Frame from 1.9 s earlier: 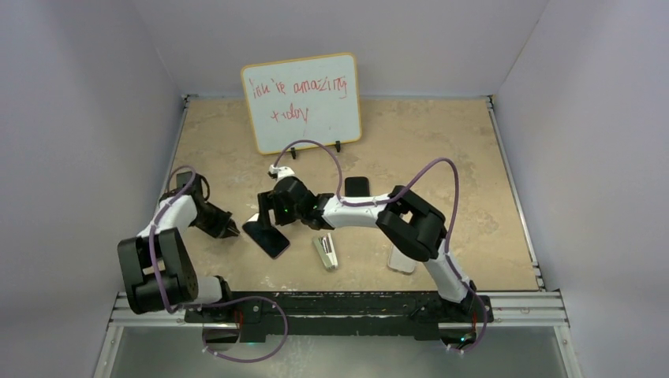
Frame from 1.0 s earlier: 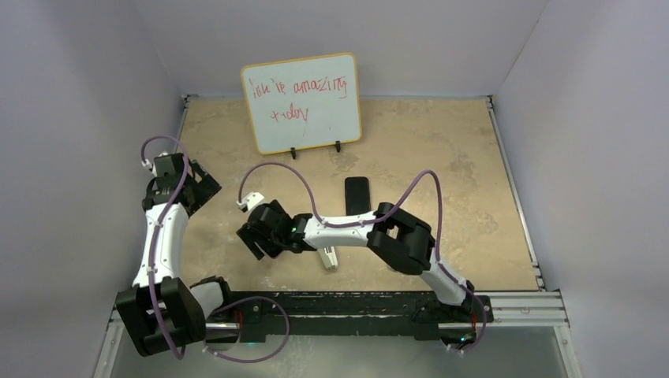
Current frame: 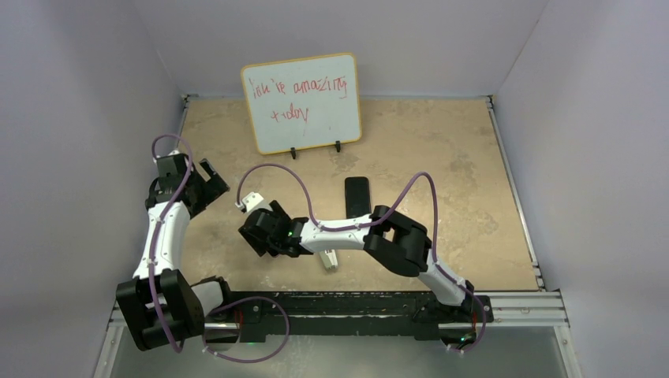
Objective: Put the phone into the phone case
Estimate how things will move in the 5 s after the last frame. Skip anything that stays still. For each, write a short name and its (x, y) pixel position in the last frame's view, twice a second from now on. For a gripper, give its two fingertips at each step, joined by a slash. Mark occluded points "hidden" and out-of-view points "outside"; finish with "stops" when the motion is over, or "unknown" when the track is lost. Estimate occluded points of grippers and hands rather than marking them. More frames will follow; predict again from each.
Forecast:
black phone with light rim: (266, 236) (266, 236) (275, 230) (298, 214) (313, 202) (322, 201) (345, 205) (395, 230) (405, 242) stops
robot's left gripper: (204, 206)/(227, 188) (206, 208)/(228, 189) (211, 205)/(233, 188) (232, 207)/(250, 193) (245, 206)/(263, 193) (249, 205)/(269, 193) (260, 206)/(279, 197) (288, 207)/(310, 204) (298, 208)/(321, 206) (298, 208)/(320, 206) (304, 208)/(327, 207)
robot's right gripper: (260, 239)/(279, 222) (259, 241)/(277, 224) (264, 237)/(282, 223) (291, 215)/(310, 206) (301, 204)/(321, 197) (309, 203)/(330, 197) (335, 202)/(357, 198) (386, 223)/(410, 226) (400, 241)/(423, 247) (398, 242)/(420, 247) (392, 235)/(420, 241)

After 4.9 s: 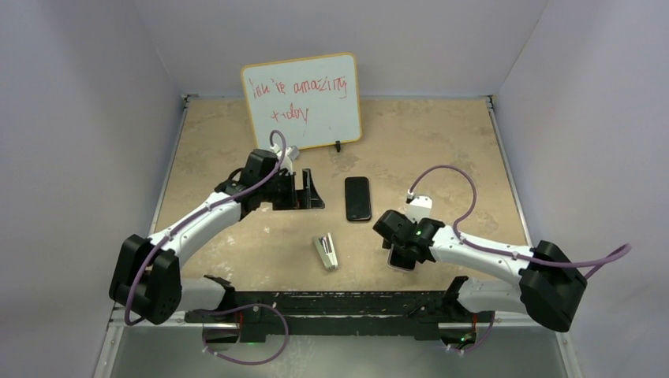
black phone with light rim: (405, 246) (404, 246) (404, 245) (400, 243) (395, 242) (391, 241) (385, 239) (380, 239) (379, 239) (376, 238) (374, 237)
clear phone case: (405, 249) (404, 248) (404, 248) (400, 245) (395, 244) (391, 243) (385, 241) (380, 241) (379, 241) (376, 239) (374, 238)
robot's left gripper: (301, 206)/(324, 205) (336, 216)/(356, 219) (360, 224)/(376, 227) (356, 223)/(372, 225) (361, 225)/(376, 227) (366, 235)/(377, 236) (366, 238)/(374, 239) (366, 241)/(369, 241) stops
robot's right gripper: (394, 239)/(421, 244) (409, 222)/(429, 230) (412, 236)/(421, 241) (406, 235)/(411, 237) (393, 227)/(416, 237) (388, 232)/(410, 243) (376, 230)/(393, 240) (378, 229)/(394, 241) (374, 228)/(391, 240) (373, 227)/(385, 238) (371, 228)/(380, 236)

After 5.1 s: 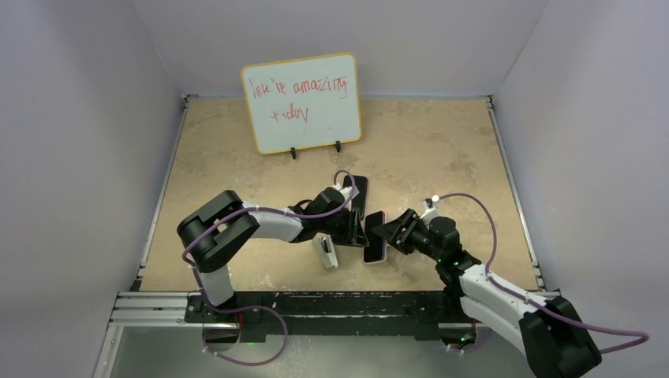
black phone with light rim: (374, 237) (374, 237) (374, 237) (373, 235) (373, 228) (366, 217) (362, 216) (361, 216) (360, 215) (355, 222) (352, 232)
clear phone case: (374, 238) (374, 238) (374, 238) (373, 236) (373, 228) (366, 217) (362, 216) (361, 216) (360, 215) (355, 222) (352, 232)
robot's left gripper: (363, 244)/(369, 244) (362, 244)/(368, 244) (361, 243)/(368, 243) (362, 244)/(371, 244) (356, 240)/(371, 241) (344, 211)/(358, 212) (356, 218)/(359, 219) (358, 220)/(359, 221) (356, 218)/(357, 219) (353, 222)/(353, 223) (348, 237)/(348, 239)
robot's right gripper: (372, 230)/(380, 237) (376, 235)/(379, 237) (376, 235)/(377, 237) (374, 234)/(380, 239) (379, 234)/(379, 234) (372, 214)/(373, 214) (367, 216)/(367, 216) (366, 227)/(368, 224) (364, 234)/(364, 234) (365, 229)/(369, 227) (361, 211)/(366, 206)

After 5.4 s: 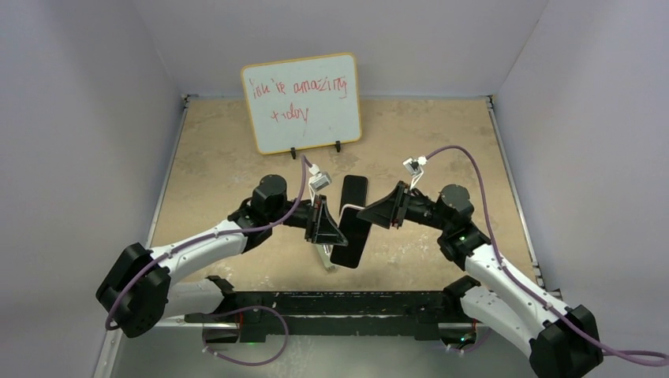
black phone with light rim: (350, 237) (351, 235) (351, 228) (351, 225) (348, 229) (346, 233) (337, 220) (298, 200) (294, 206) stops
clear phone case: (350, 237) (351, 235) (351, 228) (351, 225) (348, 229) (346, 233) (337, 220) (298, 200) (294, 207) stops
robot's left gripper: (348, 239)/(348, 241) (347, 237)/(348, 238) (348, 229)/(349, 231) (348, 225)/(350, 228) (336, 202)/(343, 207) (340, 206)/(341, 207) (301, 183)/(323, 193) (249, 182)/(280, 190) (242, 183)/(275, 189) (241, 184)/(275, 190) (252, 184)/(285, 190)
robot's right gripper: (358, 212)/(360, 210) (360, 211)/(361, 211) (359, 214)/(362, 211) (358, 214)/(358, 214) (356, 223)/(356, 223) (353, 224)/(353, 224) (345, 212)/(345, 212) (303, 186)/(304, 186) (300, 198)/(301, 198) (297, 193)/(307, 195) (319, 185)/(344, 183)

